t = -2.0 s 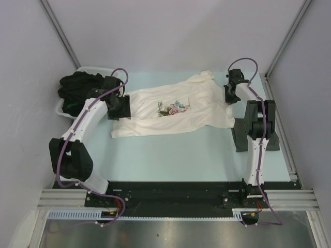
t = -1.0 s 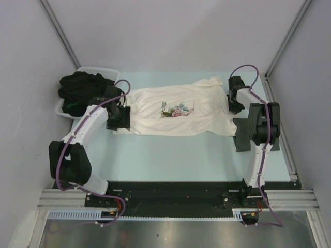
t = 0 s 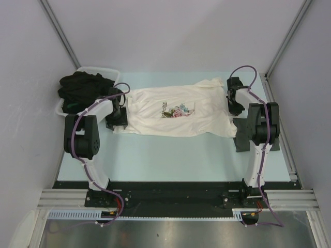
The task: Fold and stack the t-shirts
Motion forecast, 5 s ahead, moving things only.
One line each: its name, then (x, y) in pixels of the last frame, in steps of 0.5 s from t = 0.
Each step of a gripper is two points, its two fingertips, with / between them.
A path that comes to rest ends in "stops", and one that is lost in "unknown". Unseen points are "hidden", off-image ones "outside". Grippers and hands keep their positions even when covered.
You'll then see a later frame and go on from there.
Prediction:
white t-shirt with floral print: (179, 110) (179, 111) (177, 113) (176, 115) stops
robot's left gripper: (114, 129)/(124, 128) (117, 130)/(120, 130) (114, 133)/(114, 133) (110, 136)/(110, 136) (105, 139)/(113, 138) (97, 133)/(109, 131) (102, 126)/(114, 123) (115, 116)/(128, 115) (115, 116)/(127, 114) (115, 119)/(127, 117) (116, 119)/(128, 117)
robot's right gripper: (237, 115)/(237, 115) (237, 116)/(237, 116) (237, 117)/(237, 117) (236, 117)/(236, 117) (234, 114)/(236, 114) (233, 95)/(237, 94) (218, 88)/(223, 88) (210, 86)/(215, 86) (208, 87)/(214, 87) (206, 91)/(212, 89) (208, 89)/(215, 87)

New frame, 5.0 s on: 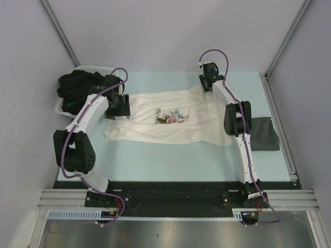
robot's left gripper: (116, 119)/(128, 117) (118, 119)/(131, 118) (119, 119)/(132, 117) (121, 118)/(133, 117) (121, 118)/(134, 116) (120, 117)/(133, 116) (120, 110)/(133, 109) (121, 103)/(134, 103) (119, 99)/(131, 97) (120, 96)/(131, 94) (121, 97)/(131, 95)
robot's right gripper: (208, 89)/(215, 87) (215, 88)/(221, 86) (215, 88)/(221, 86) (220, 87)/(226, 86) (216, 88)/(220, 87) (218, 87)/(218, 87) (227, 73)/(227, 73) (228, 77)/(228, 77) (227, 81)/(227, 81) (226, 81)/(226, 81) (226, 84)/(226, 84)

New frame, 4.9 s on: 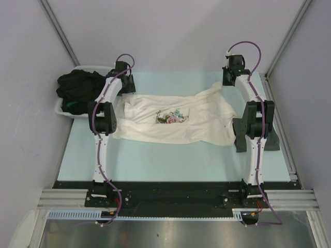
robot's left gripper: (122, 95)/(132, 93) (118, 97)/(129, 96) (118, 97)/(128, 96) (120, 96)/(125, 96) (120, 97)/(120, 97) (121, 97)/(121, 97) (121, 88)/(121, 88) (121, 83)/(121, 83) (117, 83)/(117, 83) (115, 100)/(115, 100) (113, 114)/(113, 114)
robot's right gripper: (226, 84)/(226, 84) (224, 84)/(224, 84) (224, 85)/(224, 85) (224, 85)/(224, 85) (227, 85)/(227, 85) (231, 81)/(231, 81) (233, 85)/(233, 85) (236, 79)/(236, 79) (236, 82)/(236, 82) (233, 98)/(233, 98) (231, 112)/(231, 112)

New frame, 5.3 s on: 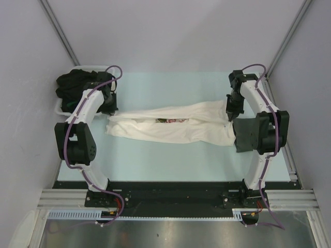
robot's left gripper: (112, 115)/(112, 115) (106, 117)/(110, 117) (105, 111)/(109, 111) (110, 112)/(117, 112) (112, 114)/(121, 114) (113, 116)/(121, 116) (114, 115)/(114, 115) (113, 108)/(113, 108) (111, 112)/(119, 113) (107, 100)/(117, 100) (109, 103)/(119, 103)
robot's right gripper: (230, 121)/(230, 121) (230, 123)/(232, 123) (233, 104)/(237, 105) (229, 103)/(233, 103) (234, 99)/(238, 100) (234, 100)/(239, 101) (234, 100)/(238, 101) (234, 100)/(238, 101) (229, 104)/(234, 104) (210, 115)/(215, 115) (207, 117)/(211, 117)

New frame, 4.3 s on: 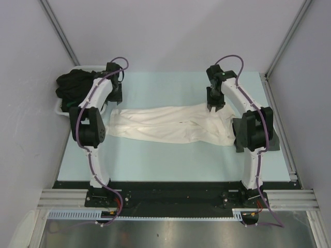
robot's left gripper: (108, 104)/(117, 104) (107, 100)/(117, 99) (109, 102)/(120, 102) (110, 103)/(120, 103) (112, 103)/(123, 102) (112, 103)/(123, 102) (112, 103)/(123, 102) (111, 103)/(123, 103) (110, 104)/(122, 103) (107, 105)/(121, 104) (105, 107)/(119, 107)
robot's right gripper: (211, 110)/(216, 110) (207, 115)/(212, 116) (206, 120)/(209, 120) (206, 121)/(206, 121) (202, 125)/(202, 125) (199, 135)/(201, 135) (203, 123)/(207, 123) (210, 128)/(214, 128) (216, 114)/(222, 113) (226, 107)/(232, 107) (227, 113)/(234, 112)

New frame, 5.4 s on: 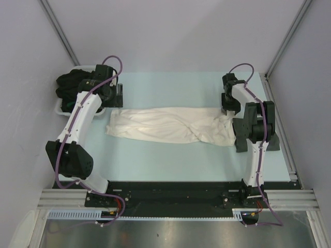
white t-shirt with floral print: (176, 125) (176, 125) (176, 124) (176, 121) (175, 117) (175, 115) (180, 111) stops
robot's left gripper: (105, 107)/(119, 107) (104, 107)/(118, 107) (103, 108)/(118, 108) (102, 108)/(117, 108) (105, 116)/(121, 115) (106, 118)/(125, 116) (108, 122)/(126, 120) (110, 131)/(127, 129) (115, 133)/(131, 131) (115, 135)/(129, 133) (117, 138)/(129, 137)
robot's right gripper: (228, 114)/(235, 114) (231, 116)/(231, 116) (232, 113)/(232, 113) (230, 107)/(230, 107) (221, 94)/(221, 94) (217, 87)/(217, 87) (225, 81)/(225, 81) (221, 83)/(227, 83) (233, 58)/(242, 58) (230, 68)/(238, 67) (231, 68)/(238, 67)

